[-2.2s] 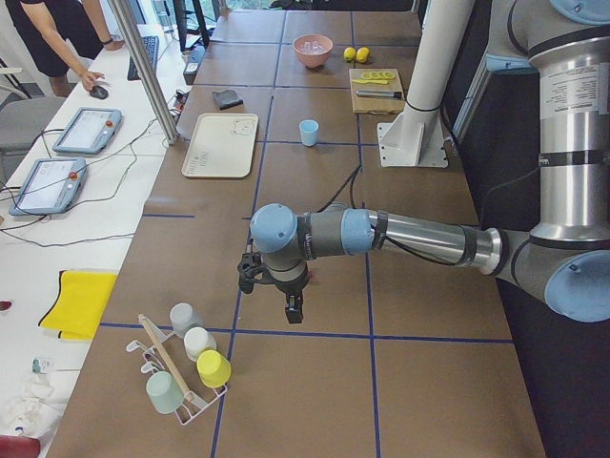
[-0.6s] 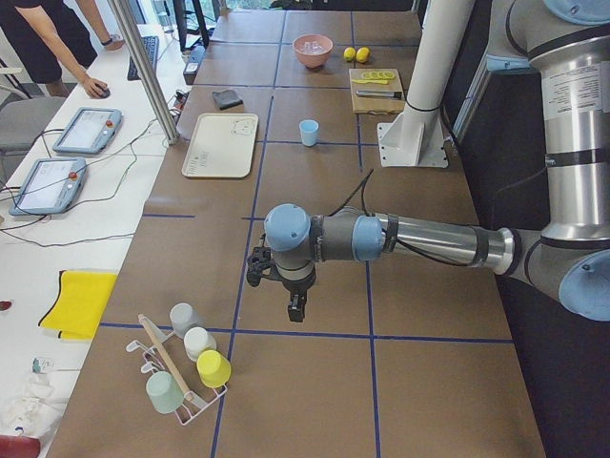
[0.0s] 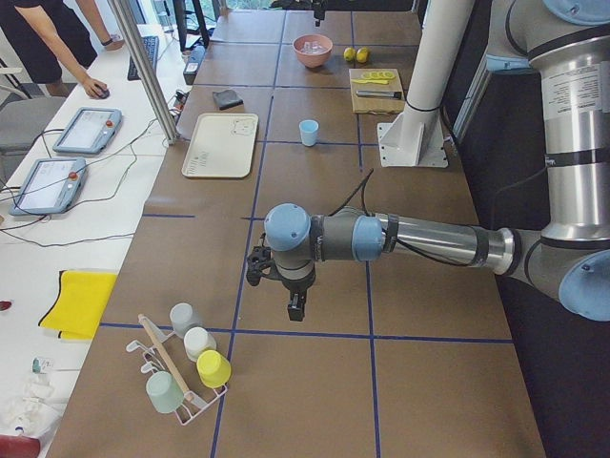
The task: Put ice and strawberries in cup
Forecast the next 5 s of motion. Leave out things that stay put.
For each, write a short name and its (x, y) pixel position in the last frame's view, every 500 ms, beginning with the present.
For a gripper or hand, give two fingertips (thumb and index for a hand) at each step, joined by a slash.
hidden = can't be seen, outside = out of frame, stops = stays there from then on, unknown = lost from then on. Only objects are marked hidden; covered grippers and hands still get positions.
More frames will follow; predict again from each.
clear ice cube: (315, 50) (315, 50) (315, 50) (315, 50) (315, 50) (315, 49) (315, 49) (315, 48) (309, 49) (310, 75) (313, 101)
hand on the left: (106, 87)/(102, 94) (106, 87)/(102, 94) (106, 87)/(102, 94) (108, 82)/(105, 89) (117, 58)/(120, 64) (120, 48)/(127, 52) (112, 68)/(113, 74) (104, 86)/(100, 93) (105, 81)/(99, 89) (124, 57)/(127, 63) (111, 79)/(109, 86)
robot's right gripper: (313, 22)/(317, 16) (309, 36)/(317, 30) (304, 43)/(315, 38) (305, 46)/(316, 41) (307, 48)/(317, 43) (308, 49)/(316, 44) (310, 48)/(313, 46) (309, 44)/(312, 42) (302, 46)/(305, 44) (306, 73)/(308, 71) (309, 100)/(312, 98)

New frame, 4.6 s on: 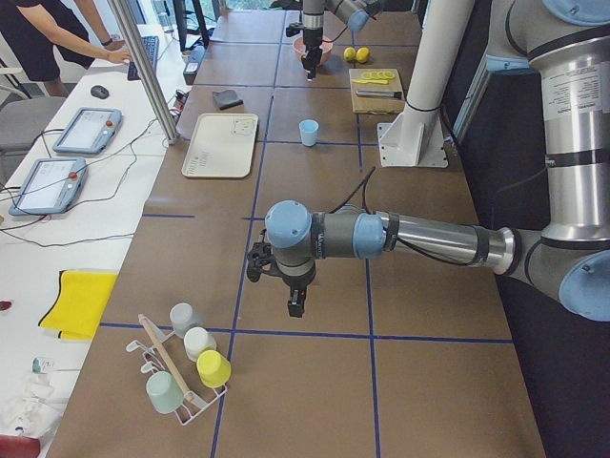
clear ice cube: (311, 79) (313, 104) (308, 119) hidden hidden hidden hidden hidden hidden hidden hidden
hand on the left: (127, 53)/(132, 59) (108, 84)/(105, 91) stops
robot's left gripper: (300, 310)/(306, 277) (300, 308)/(306, 275) (300, 307)/(306, 274) (300, 306)/(306, 273) (299, 303)/(306, 270) (301, 303)/(307, 270) (307, 301)/(313, 268) (307, 300)/(313, 267) stops
robot's right gripper: (306, 77)/(308, 75) (310, 103)/(312, 101) (305, 117)/(307, 115) (300, 124)/(305, 120) (299, 120)/(310, 111) (294, 98)/(307, 90) (288, 66)/(299, 58) (296, 44)/(302, 35) (306, 28)/(305, 17) (305, 32)/(302, 22) (307, 41)/(304, 30)

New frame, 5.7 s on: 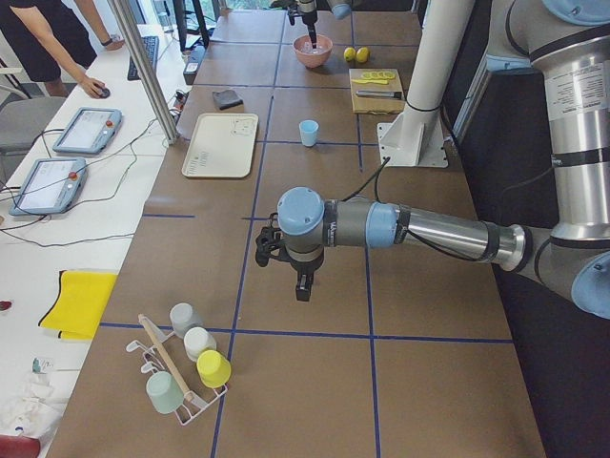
clear ice cube: (317, 49) (317, 49) (317, 49) (317, 47) (317, 46) (317, 44) (315, 54) (313, 78) (311, 101) (310, 115) hidden
hand on the left: (105, 86)/(103, 94) (104, 86)/(102, 94) (104, 86)/(102, 93) (113, 68)/(114, 74) (121, 50)/(126, 55) (125, 42)/(131, 48) (123, 49)/(126, 56) (116, 63)/(117, 71) (110, 78)/(108, 86) (106, 87)/(102, 94) (106, 87)/(102, 94)
robot's right gripper: (310, 45)/(307, 35) (311, 45)/(309, 36) (313, 45)/(311, 37) (312, 44)/(311, 39) (312, 43)/(311, 41) (315, 38)/(314, 36) (305, 45)/(305, 43) (304, 76)/(305, 74) (305, 103)/(307, 101) (306, 118)/(307, 116) (304, 121)/(309, 114)

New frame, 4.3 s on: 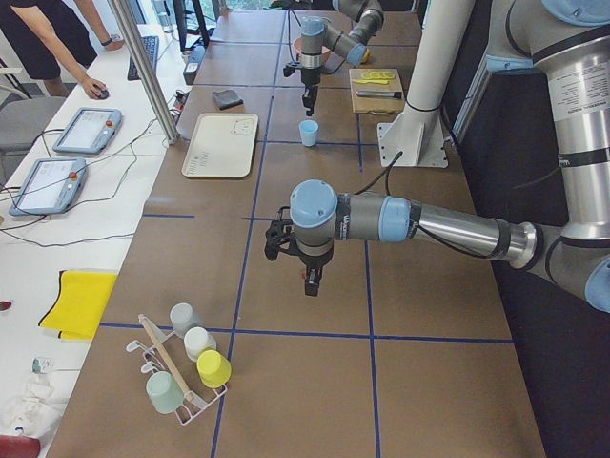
robot's right gripper: (306, 114)/(307, 111) (304, 121)/(309, 116) (303, 120)/(310, 113) (293, 96)/(301, 89) (295, 61)/(298, 54) (300, 45)/(297, 37) (301, 42)/(296, 32) (303, 43)/(296, 32) (304, 45)/(298, 34) stops

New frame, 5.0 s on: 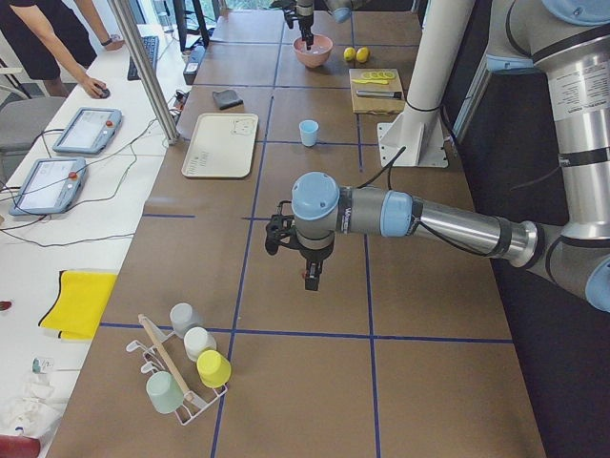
clear ice cube: (309, 50) (309, 50) (309, 50) (308, 49) (306, 48) (307, 62) (307, 84) (305, 103) (302, 122) hidden hidden
hand on the left: (106, 86)/(103, 94) (106, 86)/(103, 94) (107, 86)/(104, 94) (106, 86)/(103, 94) (106, 87)/(102, 94) (106, 87)/(102, 94) (109, 78)/(108, 85) (117, 58)/(120, 64) (126, 39)/(133, 44) (84, 44)/(89, 50) (41, 50)/(43, 58)
hand on the right: (108, 49)/(124, 44) (108, 49)/(124, 44) (108, 49)/(124, 44) (108, 49)/(124, 44) (108, 49)/(124, 44) (108, 49)/(124, 44) (108, 49)/(124, 44) (108, 49)/(123, 44) (108, 49)/(123, 45) (96, 35)/(108, 35) (83, 22)/(93, 25)
robot's right gripper: (304, 46)/(299, 38) (304, 47)/(300, 39) (303, 45)/(301, 43) (303, 43)/(302, 40) (304, 39)/(303, 37) (302, 59)/(303, 57) (304, 86)/(307, 84) (296, 111)/(300, 110) (297, 121)/(301, 120) (297, 122)/(303, 119) (294, 91)/(304, 88)

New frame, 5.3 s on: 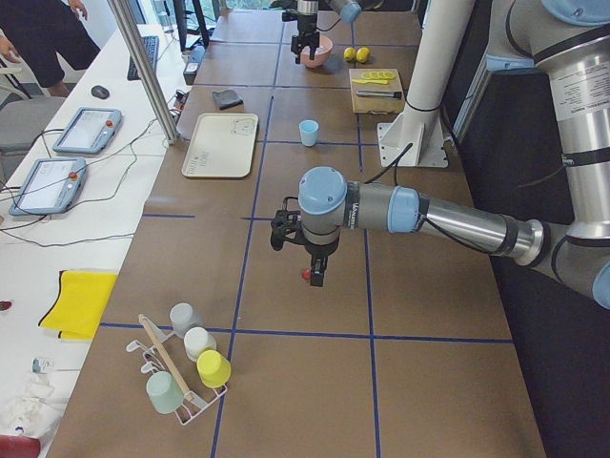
robot's left gripper: (318, 280)/(323, 248) (317, 281)/(322, 249) (316, 288)/(321, 256) (318, 302)/(323, 270) (320, 317)/(323, 283) (324, 330)/(323, 294) (336, 328)/(332, 290) (341, 336)/(336, 298) (337, 333)/(333, 295) (321, 307)/(321, 275) (301, 296)/(305, 269)
robot's right gripper: (294, 63)/(306, 59) (305, 27)/(312, 21) (313, 7)/outside outside stops

